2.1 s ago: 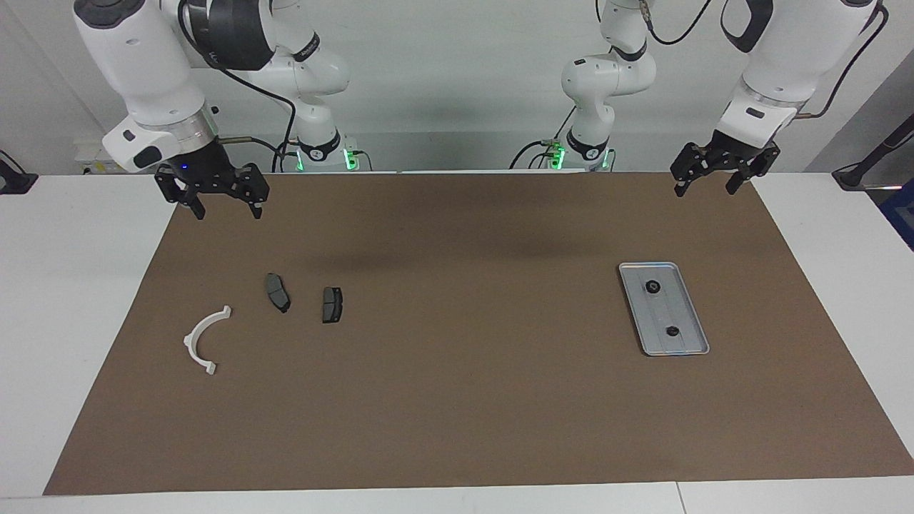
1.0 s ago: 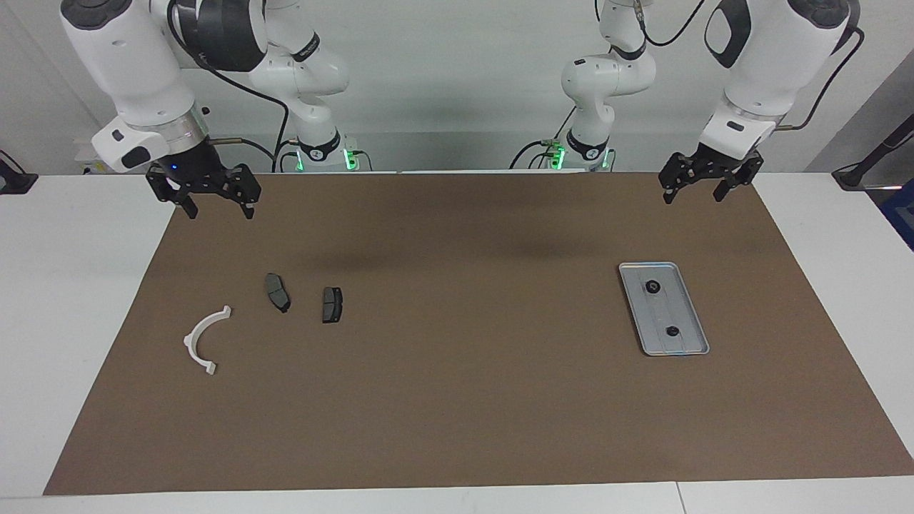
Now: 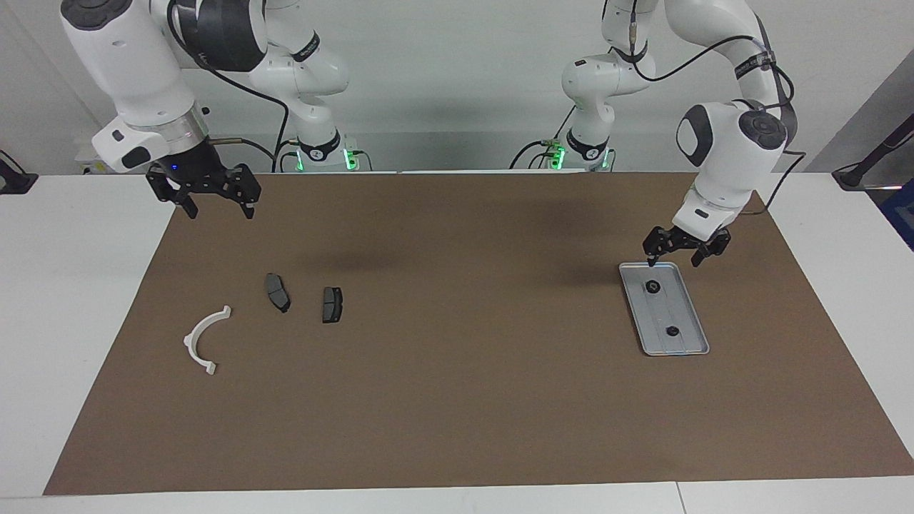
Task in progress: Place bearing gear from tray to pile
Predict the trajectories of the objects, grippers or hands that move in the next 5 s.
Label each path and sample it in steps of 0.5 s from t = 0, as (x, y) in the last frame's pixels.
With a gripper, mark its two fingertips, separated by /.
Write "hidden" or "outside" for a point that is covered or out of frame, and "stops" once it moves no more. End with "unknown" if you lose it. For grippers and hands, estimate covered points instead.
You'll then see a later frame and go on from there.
larger black bearing gear: (653, 287) (653, 287) (653, 287) (653, 287) (653, 287) (653, 287) (653, 287) (653, 287) (652, 287) (659, 282) (632, 270)
robot's left gripper: (653, 264)/(694, 263) (657, 279)/(696, 280) (646, 282)/(683, 283) (643, 286)/(680, 287) (641, 288)/(678, 289) (641, 288)/(678, 289) (641, 288)/(677, 289) (640, 289)/(675, 290) (647, 292)/(665, 292) (654, 289)/(667, 289) (647, 276)/(662, 274)
robot's right gripper: (196, 215)/(248, 215) (196, 215)/(248, 215) (196, 215)/(248, 215) (198, 215)/(250, 215) (199, 215)/(252, 215) (200, 215)/(253, 215) (199, 217)/(252, 217) (196, 223)/(250, 224) (202, 225)/(255, 225) (213, 227)/(265, 227) (217, 227)/(270, 226)

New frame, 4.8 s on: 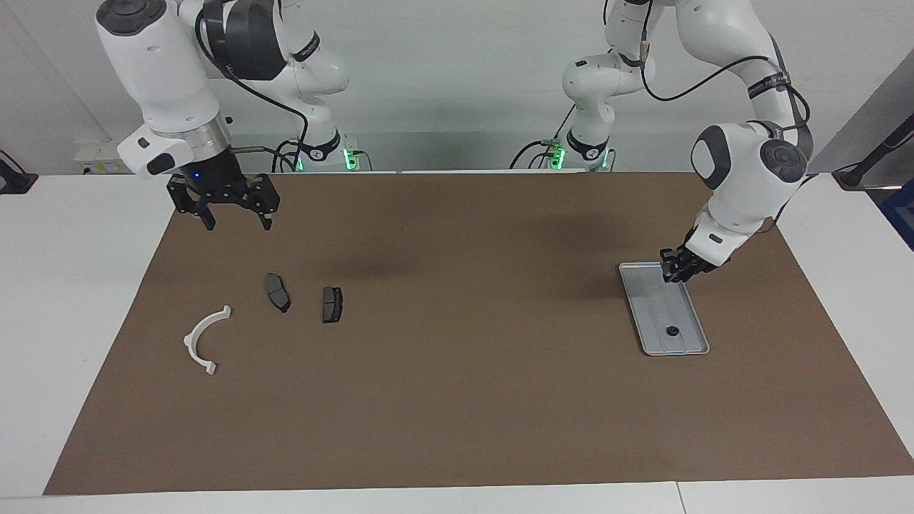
larger black bearing gear: (670, 276) (584, 263) (525, 270) (500, 290) stops
robot's left gripper: (668, 280)/(683, 280) (586, 267)/(601, 264) (511, 263)/(525, 258) (497, 297)/(509, 292) (496, 303)/(509, 298) (495, 304)/(508, 300) (495, 305)/(509, 300) (503, 306)/(538, 293) (599, 291)/(640, 282) (670, 291)/(713, 291) (677, 318)/(718, 319)
robot's right gripper: (213, 227)/(266, 227) (226, 225)/(278, 224) (224, 225)/(276, 224) (215, 226)/(266, 226) (214, 228)/(266, 228) (216, 235)/(265, 238) (230, 244)/(277, 249) (261, 248)/(307, 253) (313, 256)/(356, 264) (361, 269)/(402, 276) (408, 267)/(447, 276)

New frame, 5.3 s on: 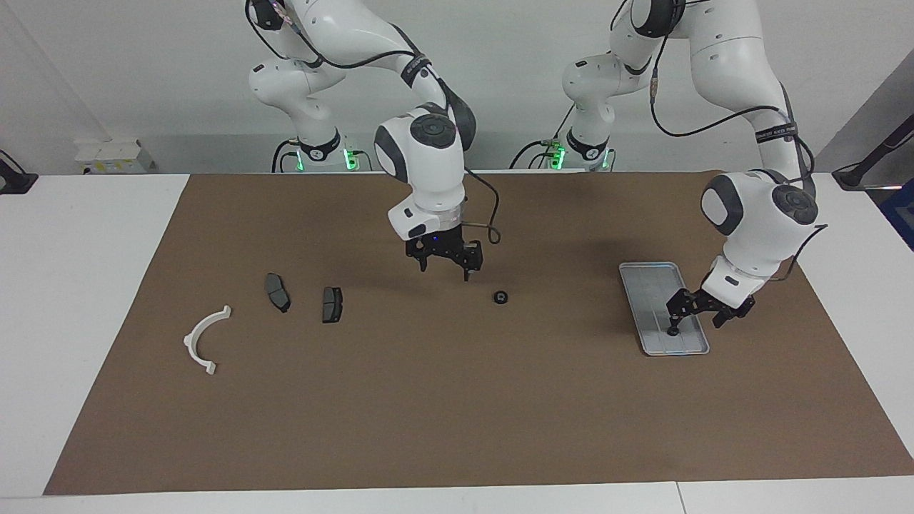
smaller black bearing gear: (673, 331) (673, 331) (673, 331) (673, 331) (671, 331) (669, 331) (677, 324) (684, 316) stops
robot's left gripper: (677, 325)/(717, 325) (671, 325)/(710, 326) (659, 322)/(697, 324) (654, 326)/(693, 327) (658, 330)/(687, 331) (666, 332)/(676, 332) (679, 324)/(689, 324) (685, 316)/(695, 316) (679, 313)/(689, 313) stops
robot's right gripper: (425, 270)/(465, 279) (460, 278)/(498, 290) (476, 286)/(513, 299) (479, 291)/(516, 303) (479, 290)/(516, 299) (482, 287)/(519, 296) (483, 286)/(519, 295) (482, 287)/(518, 296) (480, 290)/(515, 299) (483, 293)/(513, 301) (490, 296)/(505, 301)

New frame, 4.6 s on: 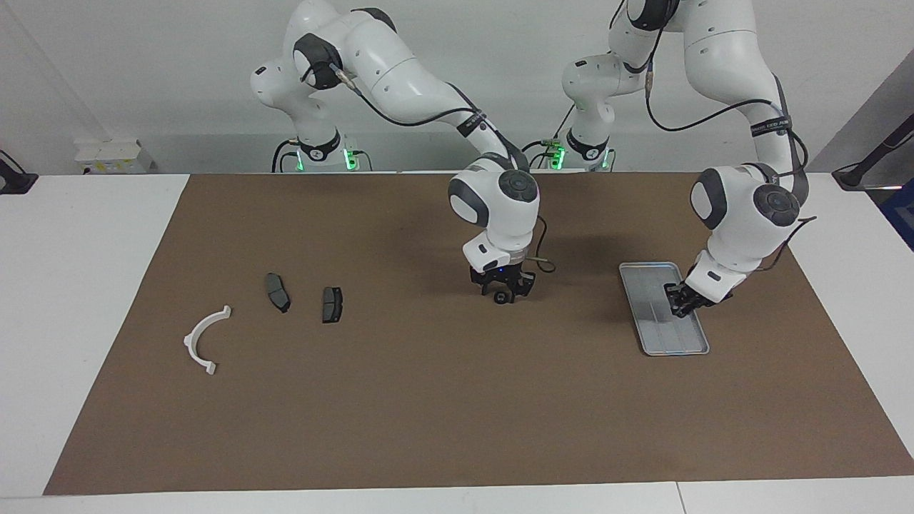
larger black bearing gear: (500, 297) (497, 297) (492, 296) (451, 311) (369, 306) (292, 308) (246, 318) (242, 333) (245, 344) (246, 355) (253, 366)
smaller black bearing gear: (678, 313) (678, 313) (677, 313) (672, 314) (581, 298) (503, 278) (477, 276) (478, 282) stops
robot's left gripper: (677, 313)/(687, 313) (677, 313)/(687, 313) (677, 314)/(687, 314) (672, 315)/(681, 315) (588, 305)/(597, 302) (489, 276)/(497, 273) (473, 281)/(481, 278) (474, 286)/(482, 283) (475, 286)/(483, 283) (475, 286)/(483, 283) (470, 289)/(492, 281)
robot's right gripper: (485, 294)/(512, 301) (491, 297)/(504, 300) (487, 296)/(500, 300) (444, 311)/(458, 315) (364, 303)/(381, 305) (277, 308)/(296, 308) (235, 317)/(254, 315) (233, 334)/(251, 333) (238, 345)/(255, 344) (238, 357)/(254, 356) (245, 366)/(261, 365)

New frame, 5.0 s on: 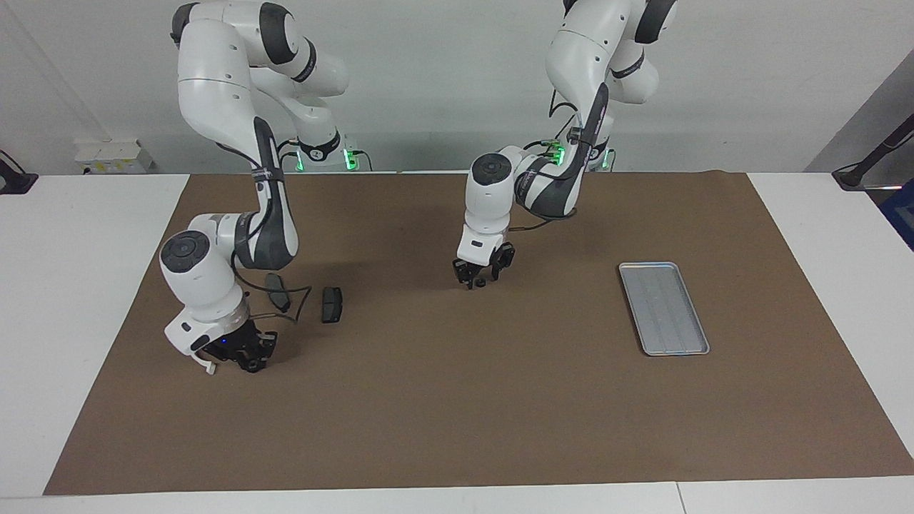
robot's left gripper: (470, 289)/(492, 281) (498, 296)/(533, 282) (583, 261)/(626, 251) (690, 202)/(739, 199) (694, 174)/(743, 170) (692, 175)/(741, 171) (687, 177)/(735, 173) (692, 177)/(740, 173) (692, 175)/(741, 171) (689, 175)/(739, 172) (683, 175)/(732, 173)
robot's right gripper: (245, 366)/(261, 365) (245, 367)/(261, 366) (239, 367)/(266, 365) (235, 351)/(280, 348) (278, 308)/(324, 309) (356, 270)/(399, 279) (416, 248)/(455, 259) (440, 256)/(478, 267) (454, 270)/(490, 282) (463, 277)/(497, 291) (464, 280)/(496, 296)

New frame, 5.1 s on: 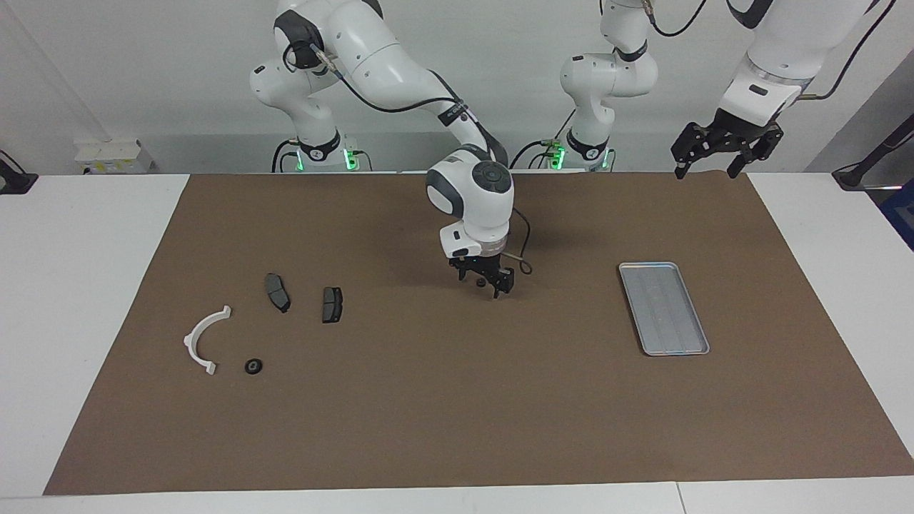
smaller black bearing gear: (480, 283) (480, 283) (480, 283) (480, 283) (481, 284) (465, 289) (428, 299) (374, 315) (323, 336) (306, 355) (301, 368)
robot's right gripper: (464, 280)/(496, 296) (467, 279)/(495, 295) (468, 280)/(494, 295) (472, 284)/(485, 292) (475, 286)/(482, 290) (474, 284)/(482, 288) (438, 295)/(447, 300) (361, 318)/(372, 321) (308, 338)/(319, 339) (300, 357)/(311, 358) (294, 372)/(304, 372)

